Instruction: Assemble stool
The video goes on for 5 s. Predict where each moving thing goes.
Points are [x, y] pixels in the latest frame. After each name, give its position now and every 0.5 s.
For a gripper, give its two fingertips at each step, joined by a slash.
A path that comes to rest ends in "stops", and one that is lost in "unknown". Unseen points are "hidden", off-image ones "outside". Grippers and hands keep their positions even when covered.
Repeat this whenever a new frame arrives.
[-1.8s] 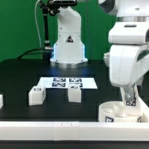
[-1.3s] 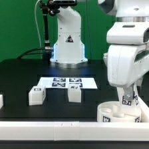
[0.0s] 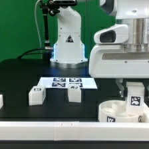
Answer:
white tagged stool leg: [135, 100] [136, 100] [138, 101] [139, 101] [139, 101] [139, 102] [138, 101] stops
gripper: [128, 96]/[144, 96] [130, 95]/[145, 97] [131, 95]/[143, 98] [136, 95]/[142, 99] [139, 95]/[139, 100] [142, 95]/[137, 100] [140, 88]/[136, 95] [127, 77]/[130, 82] [124, 78]/[129, 83] [80, 79]/[91, 82] [78, 81]/[99, 83]

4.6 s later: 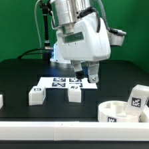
gripper: [81, 79]/[92, 82] [76, 82]/[100, 83] [77, 83]/[106, 83] [69, 90]/[97, 89] [60, 92]/[86, 92] [60, 91]/[85, 90] [64, 92]/[88, 91] [62, 94]/[86, 93] [62, 95]/[84, 95] [63, 96]/[85, 96] [69, 96]/[80, 96]

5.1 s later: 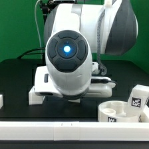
white tagged stool leg: [74, 93] [81, 79] [83, 74] [87, 69] [88, 72] [91, 76] [98, 79] [106, 83] [115, 87] [116, 89] [115, 91]
gripper: [69, 96]/[80, 96] [76, 79]/[88, 79] [76, 76]/[89, 75] [80, 69]/[94, 68] [81, 72]/[96, 71] [85, 72]/[100, 71] [93, 73]/[109, 73] [104, 76]/[119, 77] [108, 78]/[123, 79] [116, 83]/[130, 84] [115, 83]/[129, 83]

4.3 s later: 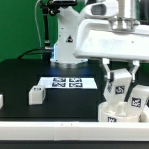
white tagged stool leg: [117, 89] [115, 90] [114, 91] [113, 93] [113, 94] [114, 95] [115, 97] [118, 98] stops
gripper: [115, 82]/[129, 83] [116, 83]/[130, 84] [112, 83]/[126, 84] [109, 86]/[122, 87] [110, 87]/[123, 88] [109, 89]/[122, 90] [110, 89]/[123, 90] [107, 77]/[134, 78] [106, 73]/[134, 75] [106, 73]/[133, 74] [107, 76]/[133, 75]

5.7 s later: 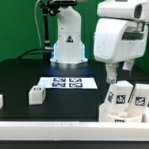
white tagged stool leg: [139, 100] [139, 100] [139, 100] [139, 100] [138, 100] [138, 100] [138, 102] [138, 102] [140, 103] stops
white tagged stool leg: [118, 98] [118, 98] [118, 98] [118, 98] [118, 99] [117, 99] [116, 100] [116, 100] [116, 100] [113, 100] [112, 100]
gripper: [114, 82]/[125, 78] [120, 85]/[116, 78] [121, 91]/[110, 82] [117, 91]/[111, 86] [115, 91]/[111, 86] [112, 90]/[114, 87] [108, 89]/[118, 88] [107, 88]/[122, 90] [109, 87]/[125, 90] [110, 87]/[124, 91] [113, 88]/[123, 91]

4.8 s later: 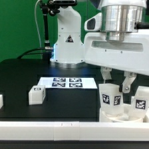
white tagged stool leg: [112, 100] [112, 100] [111, 99] [109, 100] [108, 100] stops
gripper: [111, 88]/[123, 91] [115, 88]/[122, 91] [118, 88]/[121, 91] [121, 89]/[116, 91] [124, 78]/[117, 82] [120, 78]/[123, 81] [114, 77]/[133, 80] [110, 78]/[138, 78] [106, 76]/[139, 76] [104, 77]/[135, 75] [103, 78]/[127, 75]

